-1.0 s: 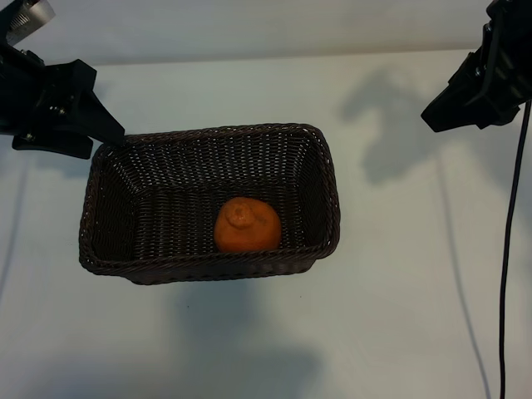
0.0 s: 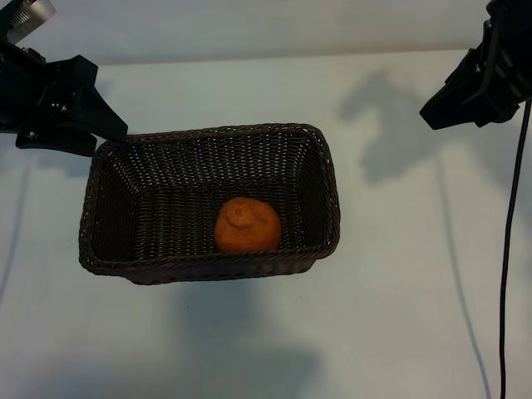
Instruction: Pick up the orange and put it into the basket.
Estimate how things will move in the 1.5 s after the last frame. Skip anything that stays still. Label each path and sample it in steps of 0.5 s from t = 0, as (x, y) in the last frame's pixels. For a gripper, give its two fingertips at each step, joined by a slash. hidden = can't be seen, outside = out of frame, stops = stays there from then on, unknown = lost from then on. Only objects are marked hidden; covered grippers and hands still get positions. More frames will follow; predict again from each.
robot's left gripper: (95, 148)/(125, 136) (127, 124)/(151, 104) (128, 123)/(152, 102) (124, 126)/(149, 106)

